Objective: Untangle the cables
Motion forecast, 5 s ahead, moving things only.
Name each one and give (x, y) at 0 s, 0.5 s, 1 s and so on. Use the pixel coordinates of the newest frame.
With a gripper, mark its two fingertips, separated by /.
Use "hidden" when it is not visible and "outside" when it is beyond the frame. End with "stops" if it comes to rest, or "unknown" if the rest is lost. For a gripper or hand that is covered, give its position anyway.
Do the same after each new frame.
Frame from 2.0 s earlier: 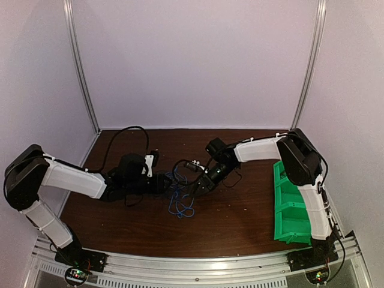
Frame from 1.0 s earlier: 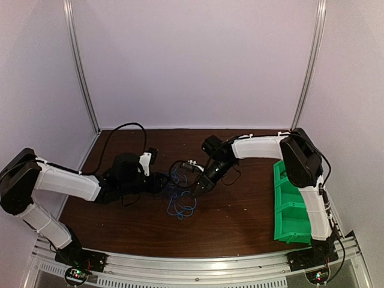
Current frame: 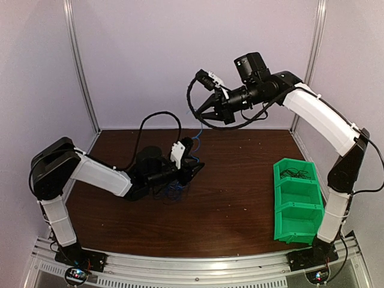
light blue cable: (196, 144) (265, 56) (269, 75) (273, 111) (281, 146) (297, 156) (305, 171) (303, 187) (301, 197) stops
left gripper: (199, 160)/(205, 164) (202, 174)/(203, 176) (202, 169)/(202, 172) (202, 163)/(203, 165) (203, 157)/(203, 160) (199, 156)/(199, 158) (198, 156)/(197, 159) (196, 160)/(196, 162) (193, 161)/(192, 164) (185, 157)/(185, 160) (167, 150)/(167, 152)
right gripper: (196, 113)/(197, 116) (261, 26)/(261, 29) (276, 44)/(276, 47) (290, 69)/(290, 71) (305, 93)/(305, 95) (313, 113)/(313, 116) (317, 136)/(317, 139) (309, 168)/(310, 170) (302, 189)/(304, 190) (300, 187)/(302, 189) (291, 147)/(294, 150)

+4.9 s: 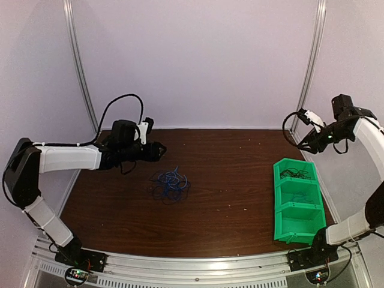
light blue cable: (175, 182) (176, 182) (184, 189) (190, 202) (190, 199) (189, 184) (189, 170) (184, 158) (186, 150) (220, 130) (235, 135)
dark blue cable: (168, 189) (169, 189) (173, 198) (177, 208) stops
dark blue cable: (173, 192) (173, 192) (178, 201) (185, 212) stops
left gripper: (166, 148)/(166, 150) (174, 166)/(173, 168) (183, 183)/(183, 187) (175, 173)/(183, 182) (167, 178)/(175, 185) (181, 175)/(187, 180) (195, 172)/(199, 175) (189, 180)/(190, 183) (180, 176)/(181, 178) (174, 183)/(174, 185) (186, 158)/(192, 164)
right gripper: (297, 146)/(299, 149) (252, 154)/(255, 157) (222, 164)/(225, 169) (211, 176)/(211, 185) (198, 180)/(198, 190) (193, 164)/(194, 171) (188, 149)/(189, 152) (197, 132)/(198, 134) (212, 123)/(213, 126) (240, 108)/(241, 110) (249, 113)/(249, 116)

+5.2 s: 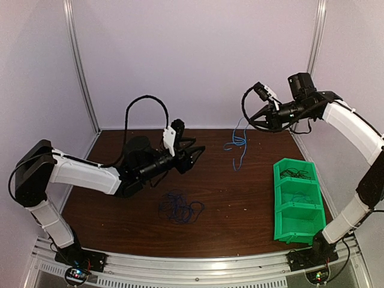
light blue cable: (238, 142) (228, 149) (227, 152) (227, 148) (245, 138) (292, 145) (300, 177) (299, 196) (296, 197) stops
left gripper: (196, 140)/(205, 148) (213, 150)/(218, 158) (217, 156)/(218, 158) (196, 174)/(197, 176) (196, 175)/(196, 177) (195, 165)/(203, 173) (192, 167)/(200, 175) (188, 168)/(197, 175) (184, 169)/(193, 176) (177, 175)/(185, 181) (171, 185)/(174, 188)
right gripper: (248, 120)/(249, 122) (243, 126)/(244, 128) (241, 129)/(242, 131) (253, 120)/(254, 123) (281, 110)/(281, 113) (305, 124)/(305, 126) (313, 156)/(314, 158) (310, 184)/(312, 186) (306, 190)/(308, 193) (292, 182)/(295, 185) (244, 173)/(248, 176)

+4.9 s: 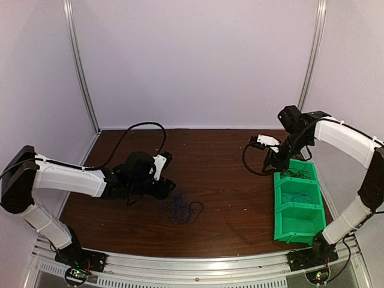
dark blue cable: (177, 208) (177, 208) (177, 208) (178, 206) (188, 177) (200, 147) (212, 121) (215, 118) (218, 115) (224, 110) (252, 95)
dark blue cable: (185, 212) (185, 212) (185, 212) (184, 211) (189, 214) (194, 217) (200, 221) (202, 219) (205, 218) (208, 217) (212, 211)
left gripper: (173, 182)/(176, 185) (167, 193)/(168, 196) (164, 196)/(165, 199) (161, 177)/(171, 182) (171, 182)/(178, 186) (182, 188)/(185, 191) (192, 191)/(192, 194) (204, 181)/(204, 183) (216, 170)/(216, 172) (225, 163)/(225, 165) (215, 176)/(215, 178)
right gripper: (262, 170)/(266, 174) (192, 180)/(195, 183) (181, 191)/(183, 194) (179, 179)/(181, 181) (198, 137)/(199, 140) (216, 94)/(217, 97) (234, 57)/(234, 60) (237, 52)/(237, 55) (239, 48)/(240, 51) (249, 39)/(249, 42) (298, 7)/(297, 9)

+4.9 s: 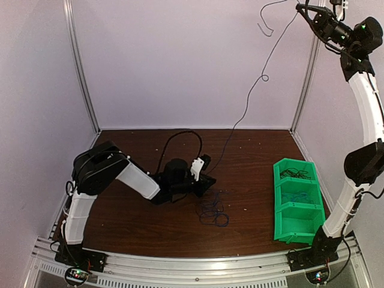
dark blue cable: (252, 95) (252, 97) (235, 76) (253, 133) (278, 170) (287, 181) (291, 198) (290, 211) (288, 215) stops
dark blue cable: (213, 212) (209, 205) (203, 183) (203, 183) (203, 183) (203, 183) hidden hidden hidden (203, 183) (203, 183)
left gripper: (216, 179)/(216, 181) (209, 150)/(209, 153) (190, 71)/(190, 74) (219, 123)/(219, 126) (252, 156)/(252, 158) (271, 158)/(271, 160) (281, 169)/(281, 171) (282, 182)/(282, 185) (282, 190)/(282, 193) (282, 196)/(282, 198) (280, 199)/(280, 202)
right gripper: (297, 5)/(296, 8) (304, 17)/(303, 20) (287, 45)/(287, 47) (293, 99)/(294, 101) (305, 143)/(306, 146) (316, 159)/(317, 161) (316, 182)/(317, 184) (309, 204)/(310, 206) (308, 210)/(310, 212) (311, 203)/(315, 205) (314, 187)/(318, 190)

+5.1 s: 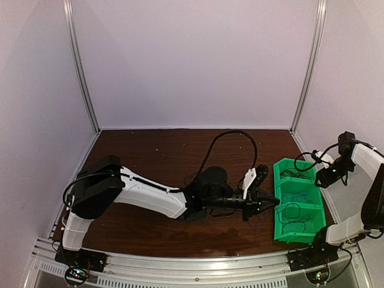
light blue cable: (301, 198) (300, 197) (285, 191) (261, 183) (251, 185) hidden hidden hidden hidden (249, 181) (249, 181)
light blue cable: (295, 197) (296, 198) (281, 193) (256, 184) (246, 187) hidden hidden hidden hidden (244, 183) (244, 183)
dark blue cable: (289, 218) (292, 218) (285, 213) (269, 202) (267, 202) (267, 207) (266, 206) (264, 202) stops
green three-compartment bin: (298, 201) (299, 200) (284, 194) (260, 186) (251, 188) (251, 188) (250, 187) stops
black cable bundle: (295, 174) (287, 175) (265, 171) (243, 163) hidden (232, 164) (231, 163) (230, 162) hidden (230, 162) (230, 162)
left gripper: (280, 200)/(280, 203) (279, 197)/(279, 199) (276, 189)/(276, 191) (277, 178)/(277, 180) (289, 169)/(289, 171) (284, 192)/(284, 194) (276, 196)/(277, 199) (269, 199)/(272, 204) (238, 179)/(246, 190) (187, 178)/(192, 183) (165, 177)/(167, 181)
right gripper: (315, 183)/(319, 186) (309, 185)/(313, 188) (291, 174)/(294, 177) (269, 160)/(272, 164) (273, 148)/(277, 153) (288, 145)/(296, 152) (287, 154)/(295, 160) (289, 160)/(295, 165) (276, 157)/(281, 164) (238, 165)/(242, 172) (205, 183)/(211, 186)

